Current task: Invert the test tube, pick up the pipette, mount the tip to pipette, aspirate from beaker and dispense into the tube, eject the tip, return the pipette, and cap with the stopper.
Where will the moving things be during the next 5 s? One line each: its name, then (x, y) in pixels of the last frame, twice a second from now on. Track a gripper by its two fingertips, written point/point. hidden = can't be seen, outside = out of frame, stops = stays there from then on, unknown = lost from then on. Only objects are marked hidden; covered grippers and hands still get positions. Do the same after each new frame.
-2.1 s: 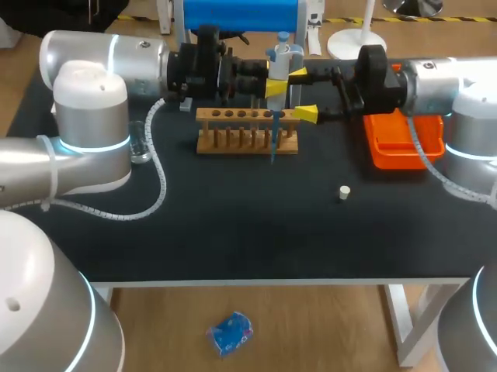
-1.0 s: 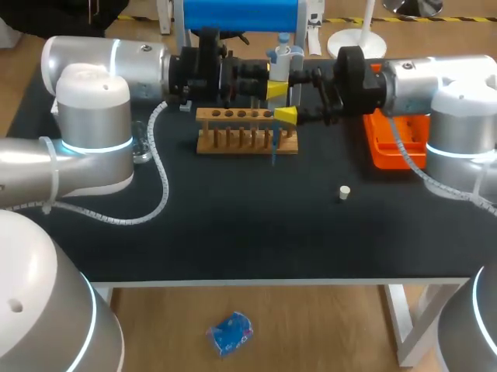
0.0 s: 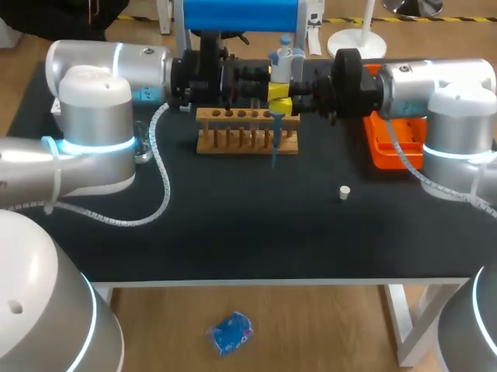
white and blue pipette: (282, 87) (284, 86) (305, 81) (340, 73) (389, 60) (419, 43) (428, 37) (432, 36) (435, 40) stops
translucent blue pipette tip: (274, 158) (276, 157) (296, 151) (327, 143) (365, 129) (393, 111) (404, 103) (407, 102) (409, 105) stops
robot's left gripper: (289, 78)/(290, 86) (290, 69)/(291, 95) (277, 62)/(281, 90) (261, 62)/(270, 87) (264, 67)/(278, 90) (264, 67)/(279, 90) (264, 67)/(279, 90) (264, 67)/(279, 90) (264, 67)/(279, 90) (264, 67)/(278, 90) (272, 39)/(290, 66)
robot's right gripper: (267, 103)/(265, 94) (269, 101)/(267, 93) (277, 99)/(275, 90) (325, 88)/(324, 79) (373, 75)/(373, 67) (407, 55)/(406, 48) (413, 49)/(412, 42) (415, 49)/(414, 41) (419, 52)/(418, 45) stops

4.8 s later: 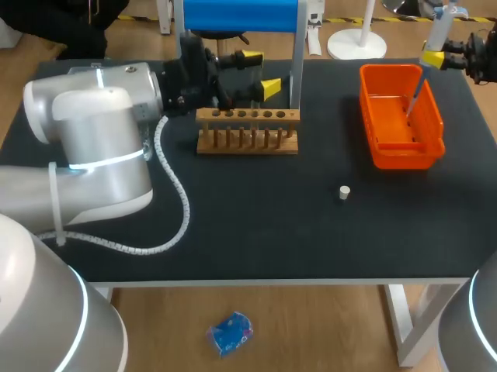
robot's left gripper: (265, 56)/(280, 79) (299, 17)/(317, 46) outside/(367, 28) (375, 1)/(394, 28) outside/(401, 21) outside outside outside (437, 0)/(437, 0) outside (443, 4)/(444, 4)

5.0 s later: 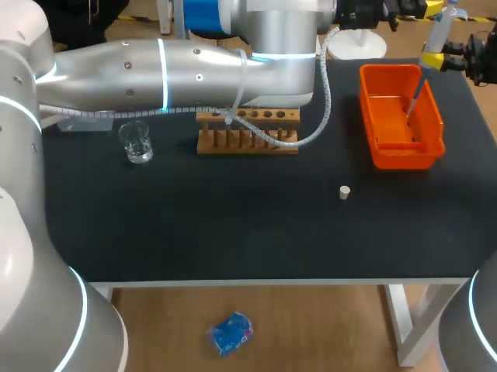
white and blue pipette: (436, 43) (436, 45) (436, 47) (436, 48) (436, 45) (436, 43) (436, 43) (436, 43) (436, 43) (427, 48) (405, 61)
translucent blue pipette tip: (411, 109) (411, 110) (410, 112) (400, 141) (396, 151) stops
robot's left gripper: (443, 4)/(443, 4) (443, 6)/(443, 6) (444, 8)/(444, 8) (443, 12)/(443, 12) (446, 5)/(446, 5) outside (405, 0)/(405, 0) (382, 16)/(389, 28) (380, 9)/(394, 35) (330, 29)/(347, 56) (275, 53)/(291, 83)
robot's right gripper: (420, 55)/(419, 48) (419, 56)/(419, 49) (419, 57)/(419, 50) (419, 58)/(419, 51) (420, 55)/(419, 48) (420, 54)/(420, 47) (420, 54)/(420, 47) (420, 54)/(420, 47) (420, 54)/(419, 47) (410, 60)/(410, 52) (378, 80)/(377, 72)

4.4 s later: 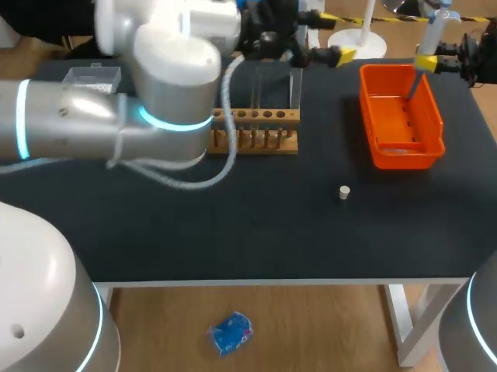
white and blue pipette: (430, 46) (408, 59) (386, 73) (363, 87) (326, 106) (303, 115) (288, 118) (271, 116) (255, 107) (247, 105) (244, 104)
robot's left gripper: (338, 24)/(355, 50) (281, 50)/(298, 80) (240, 58)/(257, 88) (234, 61)/(251, 92) (204, 64)/(215, 95) (198, 69)/(208, 101) (204, 72)/(214, 103) (218, 77)/(229, 108) (226, 80)/(237, 109) (233, 79)/(245, 109) (241, 80)/(252, 109)
robot's right gripper: (413, 58)/(412, 50) (383, 77)/(382, 69) (352, 96)/(350, 88) (348, 104)/(345, 96) (312, 126)/(309, 117) (285, 135)/(280, 127) (279, 139)/(275, 131) (259, 133)/(255, 125) (244, 125)/(239, 116) (236, 125)/(231, 117) (233, 123)/(228, 115)

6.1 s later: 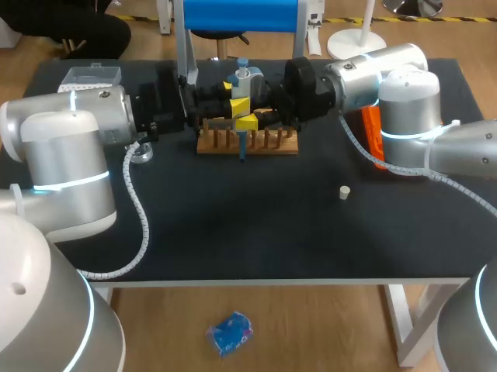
white and blue pipette: (243, 104) (243, 105) (242, 104) (219, 85) (196, 67) (196, 46) (202, 43) (196, 46) (196, 43) (197, 40) (198, 37)
robot's left gripper: (245, 90)/(249, 99) (246, 91)/(249, 99) (245, 90)/(248, 98) (224, 72)/(229, 79) (196, 49)/(203, 54) (195, 29)/(204, 33) (201, 25)/(210, 28) (193, 30)/(202, 32) (195, 18)/(204, 19) (191, 16)/(201, 17) (191, 10)/(201, 11)
robot's right gripper: (232, 123)/(228, 115) (233, 124)/(228, 116) (234, 126)/(226, 113) (253, 126)/(239, 101) (290, 109)/(284, 84) (310, 91)/(316, 68) (306, 85)/(315, 63) (299, 76)/(313, 53) (282, 64)/(296, 43) (262, 51)/(280, 32) (257, 52)/(277, 33)

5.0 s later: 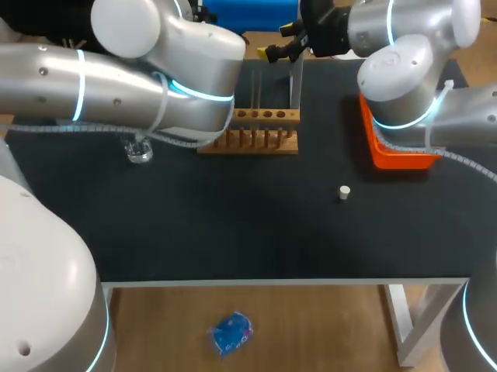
robot's left gripper: (191, 10)/(201, 11) (193, 7)/(204, 7) (194, 9)/(204, 9) (195, 12)/(205, 12) (196, 15)/(206, 15) (197, 18)/(207, 19) (199, 19)/(209, 20) (200, 20)/(210, 21) (194, 20)/(216, 21) (190, 18)/(225, 19) (191, 23)/(226, 29)

